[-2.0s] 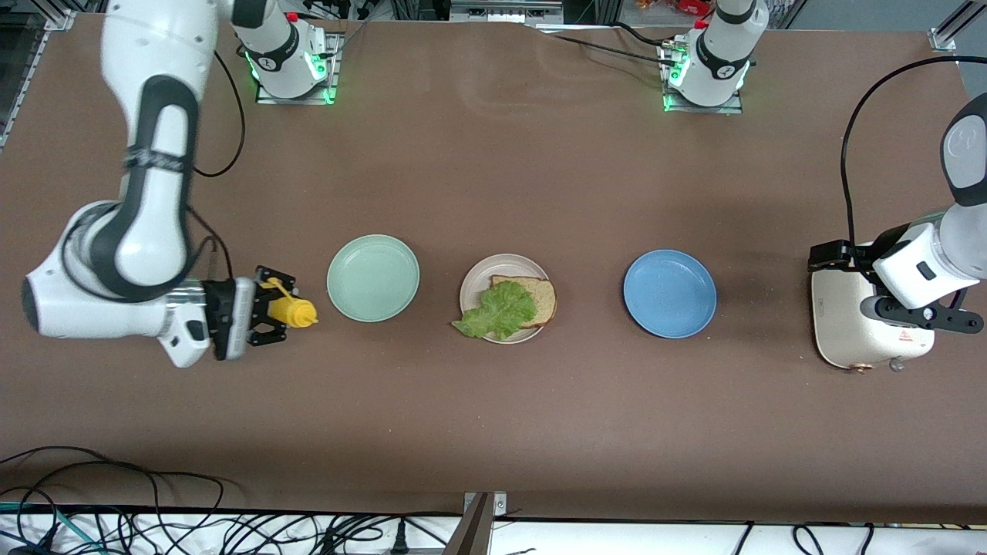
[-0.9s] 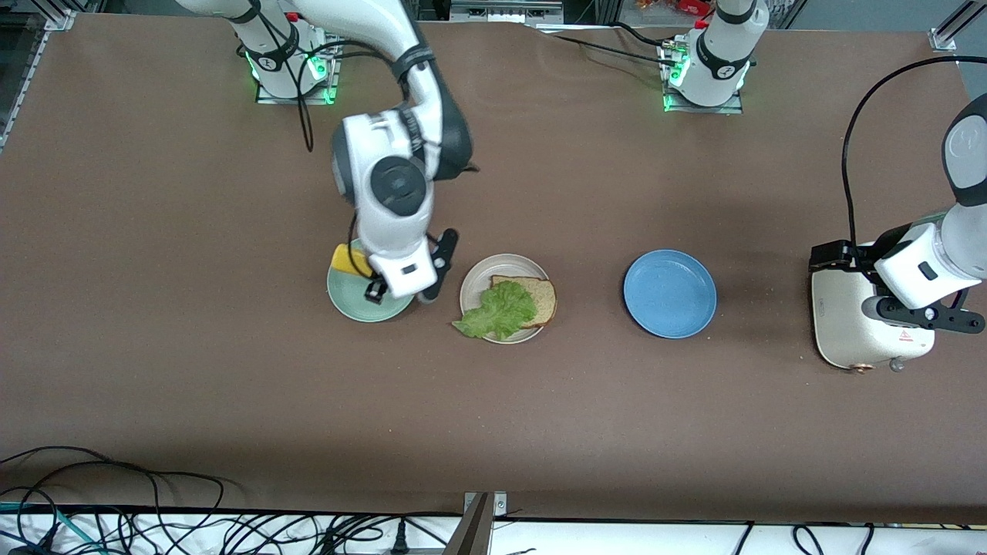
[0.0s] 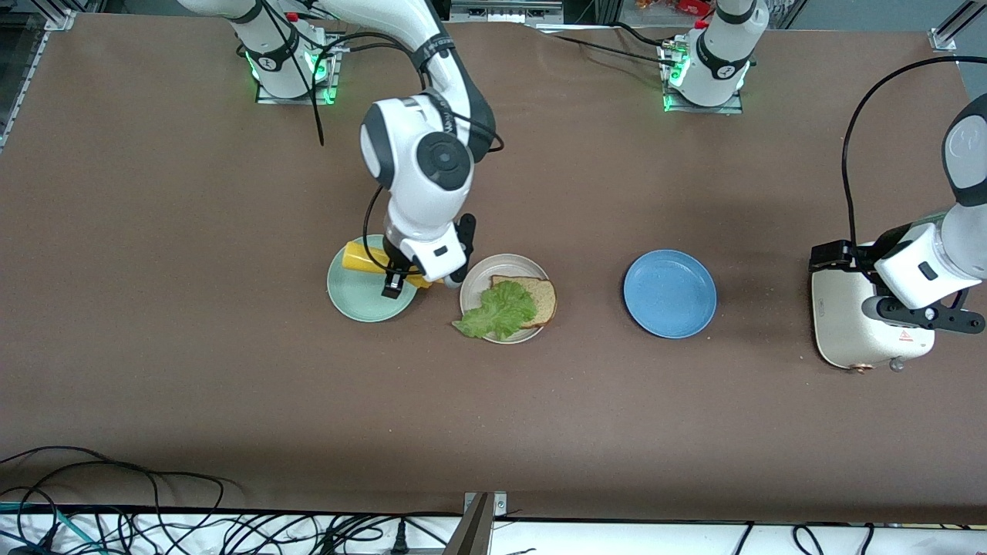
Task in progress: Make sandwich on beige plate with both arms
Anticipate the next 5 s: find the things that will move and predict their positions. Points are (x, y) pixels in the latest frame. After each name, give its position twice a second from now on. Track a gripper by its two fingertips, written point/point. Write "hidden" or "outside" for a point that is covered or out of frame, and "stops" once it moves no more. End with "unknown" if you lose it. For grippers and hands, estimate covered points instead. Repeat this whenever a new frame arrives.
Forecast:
yellow mustard bottle: (381, 264) (357, 280) (333, 296) (287, 292) (243, 282) (266, 280) (286, 278) (289, 275) (279, 276) stops
robot's left gripper: (813, 264)/(870, 274) (813, 264)/(869, 274) (813, 264)/(869, 274) (814, 264)/(870, 274) (858, 271)/(917, 276) (903, 280)/(965, 288) (903, 284)/(959, 290) (902, 278)/(949, 285) (915, 278)/(924, 281) (924, 283)/(930, 285) (953, 281)/(958, 283)
robot's right gripper: (391, 279)/(393, 271) (350, 298)/(353, 289) (331, 302)/(333, 293) (287, 296)/(288, 287) (264, 285)/(263, 276) (281, 283)/(280, 275) (310, 280)/(310, 273) (314, 274)/(314, 267) (290, 290)/(291, 257) (267, 296)/(270, 256) (222, 299)/(222, 258)

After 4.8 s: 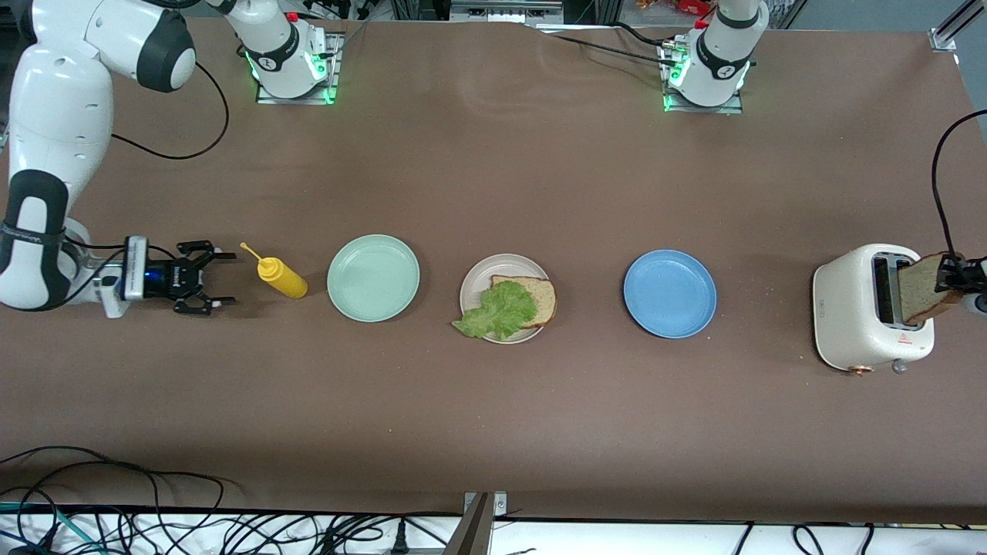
toasted bread slice: (925, 288) (917, 276) (811, 262) (688, 256) (597, 260) (544, 273) (516, 284) (505, 288) (504, 288) (511, 292) (521, 294)
robot's left gripper: (941, 284)/(946, 286) (944, 268)/(950, 271) (833, 253)/(836, 256) (695, 253)/(698, 255) (601, 263)/(604, 265) (542, 275)/(545, 275) (515, 287)/(517, 287) (514, 288)/(517, 288) (513, 287)/(516, 287) (517, 292)/(529, 293) (523, 298)/(546, 300)
robot's right gripper: (237, 297)/(237, 256) (206, 308)/(206, 264) (174, 316)/(176, 272) (147, 304)/(161, 264) (112, 258)/(154, 228) (118, 246)/(172, 224) (71, 217)/(128, 201) (69, 211)/(127, 201) (103, 196)/(161, 198) (124, 209)/(182, 214) (119, 212)/(176, 218)

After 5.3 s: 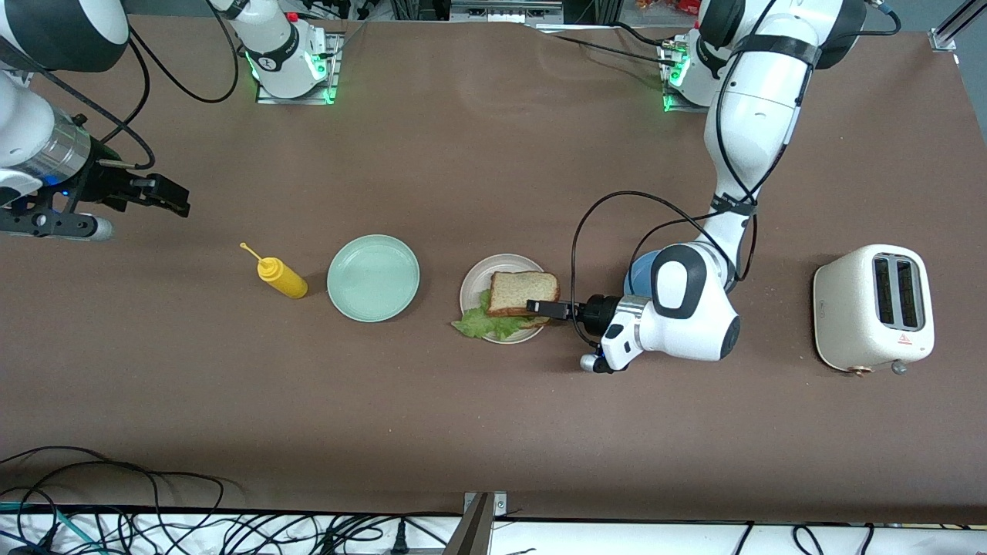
robot's left gripper: (529, 303)/(553, 305) (547, 318)/(572, 318) (579, 328)/(609, 329) (627, 325)/(667, 330) (690, 315)/(735, 320) (732, 303)/(782, 308) (776, 274)/(833, 280) (807, 244)/(869, 248) (828, 210)/(890, 214) (821, 200)/(883, 206) (823, 192)/(886, 199)
robot's right gripper: (126, 206)/(183, 212) (131, 204)/(188, 209) (81, 203)/(139, 211) (73, 196)/(133, 200) (74, 195)/(134, 198) (72, 192)/(132, 196) (70, 189)/(131, 193) (67, 185)/(128, 189) stops

